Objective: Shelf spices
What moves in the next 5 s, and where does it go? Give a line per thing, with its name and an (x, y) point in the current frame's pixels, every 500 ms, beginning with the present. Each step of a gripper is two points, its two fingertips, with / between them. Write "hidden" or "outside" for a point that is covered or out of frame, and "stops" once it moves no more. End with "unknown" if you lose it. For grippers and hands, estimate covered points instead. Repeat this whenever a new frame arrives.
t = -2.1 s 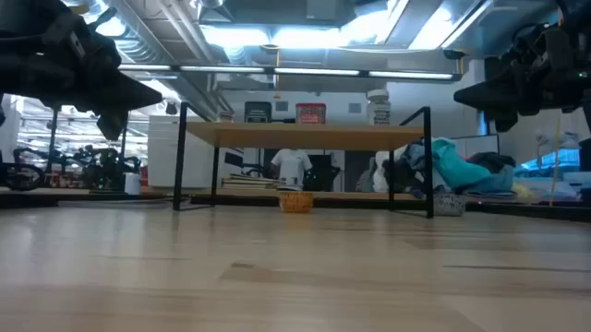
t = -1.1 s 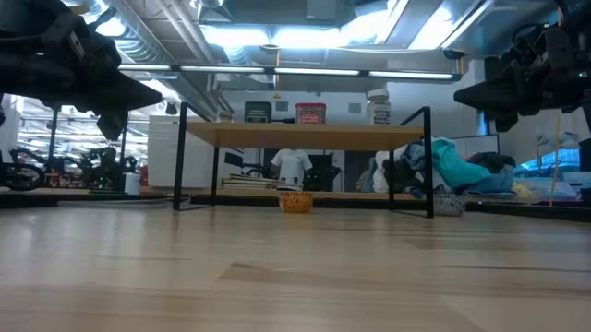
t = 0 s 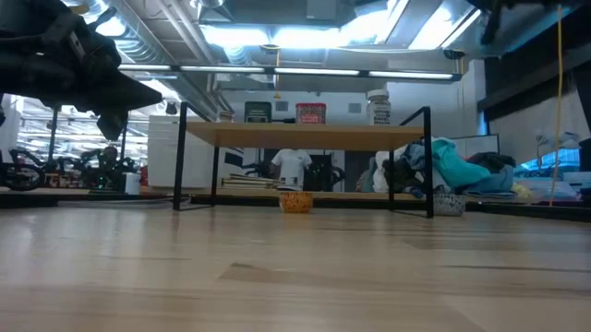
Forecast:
robot's left gripper: (159, 101)/(159, 100) (159, 101)/(159, 100) (167, 71)/(167, 71) outside outside outside outside (248, 2)/(249, 2) (248, 6)/(248, 6) (246, 12)/(246, 12) (246, 11)/(247, 11)
robot's right gripper: outside outside outside (351, 29)/(351, 29) (370, 38)/(370, 38) (374, 37)/(374, 37) (382, 64)/(384, 63) (373, 82)/(378, 79) (371, 98)/(378, 96) (369, 118)/(374, 119) (370, 116)/(372, 119)

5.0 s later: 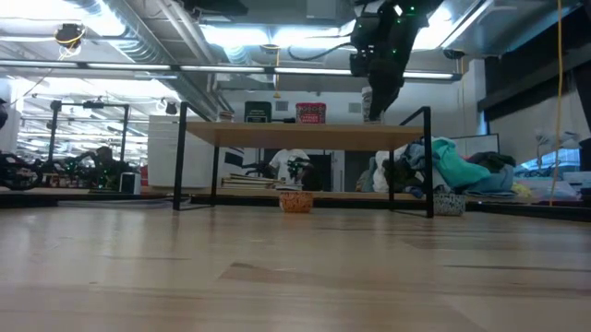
bagel sesame seasoning jar: (373, 112) (338, 53) hidden (355, 34) (384, 138) (399, 173) (390, 172) stops
robot's left gripper: (246, 11)/(247, 11) (247, 12)/(247, 12) (243, 25)/(243, 25) (244, 23)/(244, 23) (244, 23)/(244, 23) (244, 23)/(244, 23) (244, 23)/(244, 23) (241, 27)/(243, 26) (220, 75)/(222, 91) (221, 72)/(231, 84) (224, 52)/(227, 59)
robot's right gripper: (370, 116)/(372, 119) (334, 34)/(334, 41) outside (344, 47)/(342, 62) (389, 163)/(386, 165) (391, 192)/(387, 191) (356, 139)/(353, 152) (344, 40)/(338, 37) (345, 2)/outside (355, 8)/outside (353, 8)/outside

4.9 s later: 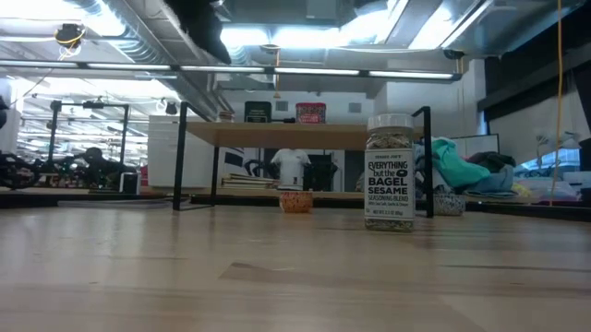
small glass saffron jar: (225, 125) (225, 125) (225, 125) (225, 125) (226, 122) (221, 93) (215, 56) (155, 163) (135, 193) stops
robot's left gripper: (224, 54)/(229, 62) (224, 90)/(222, 94) (231, 116)/(229, 116) (228, 133)/(224, 132) (226, 132)/(222, 132) (217, 95)/(212, 92) (220, 77)/(206, 66) (162, 176)/(145, 168) (144, 211)/(117, 201) (184, 114)/(160, 94) (189, 39)/(182, 24)
robot's right gripper: (354, 8)/outside (357, 11)/(351, 1) (359, 12)/(352, 3) (359, 12)/(352, 3) (358, 12)/(351, 3) (357, 11)/(351, 2) (347, 4)/outside (342, 1)/outside outside (327, 5)/(324, 3) (319, 60)/(320, 64)

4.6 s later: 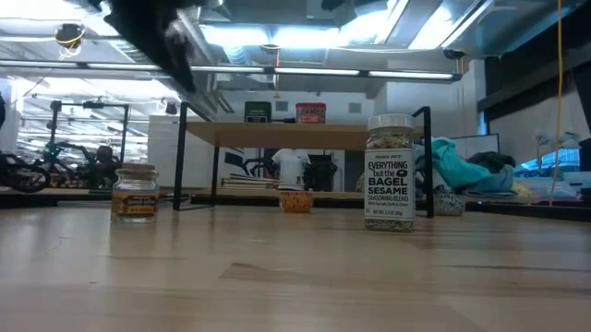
red smoked paprika tin: (310, 121) (310, 121) (310, 121) (310, 121) (304, 112) (297, 85) (300, 37) (296, 93) (295, 149) (290, 181) (282, 179)
robot's left gripper: (195, 88)/(177, 73) (186, 38)/(180, 22) (179, 50)/(171, 37) (179, 50)/(172, 37) (179, 50)/(172, 37) (179, 50)/(171, 37) (174, 71)/(165, 63) (179, 65)/(172, 56) (187, 58)/(180, 47) stops
robot's right gripper: (326, 13)/(323, 13) (316, 76)/(317, 79) (311, 102)/(314, 102) (312, 107)/(315, 111) (309, 114)/(311, 117) (291, 64)/(291, 67) (304, 20)/(301, 31) (295, 110)/(293, 119) (293, 166)/(293, 170) (288, 183)/(290, 185) (275, 151)/(277, 166)

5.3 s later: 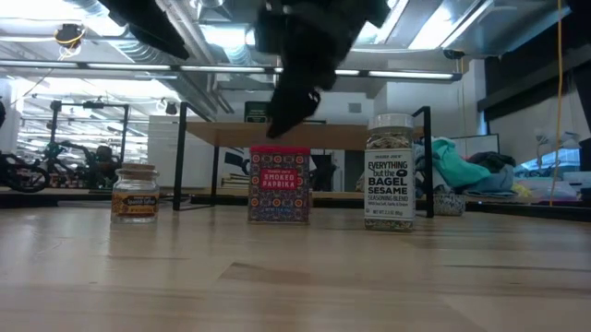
green black pepper tin: (258, 119) (258, 119) (258, 119) (258, 119) (258, 117) (257, 108) (233, 68) (208, 69) (194, 119) (189, 161) (194, 179)
robot's left gripper: (189, 56)/(183, 44) (215, 25)/(217, 16) (234, 44)/(240, 45) (252, 80)/(253, 87) (256, 113)/(255, 118) (259, 115)/(258, 117) (240, 60)/(237, 57) (205, 73)/(197, 66) (198, 121)/(189, 115) (191, 167)/(185, 164) (195, 176)/(188, 172)
robot's right gripper: (262, 111)/(265, 132) (276, 35)/(276, 42) outside outside outside outside outside outside stops

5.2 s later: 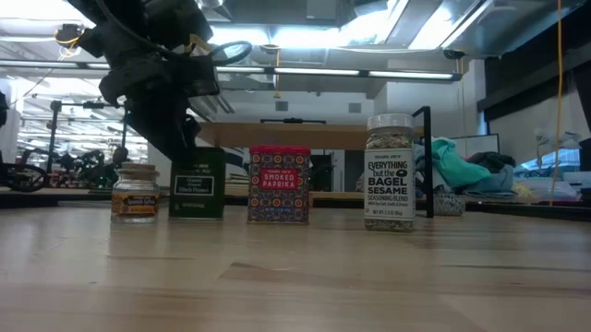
green black pepper tin: (198, 183) (197, 183) (197, 183) (197, 183) (197, 183) (197, 183) (197, 183) (197, 183) (197, 183) (201, 175) (205, 167)
robot's left gripper: (200, 175)/(188, 168) (227, 110)/(215, 96) outside outside outside outside (189, 39)/(186, 25) (218, 81)/(207, 67) (196, 144)/(181, 136) (200, 179)/(187, 177) (222, 141)/(215, 138)

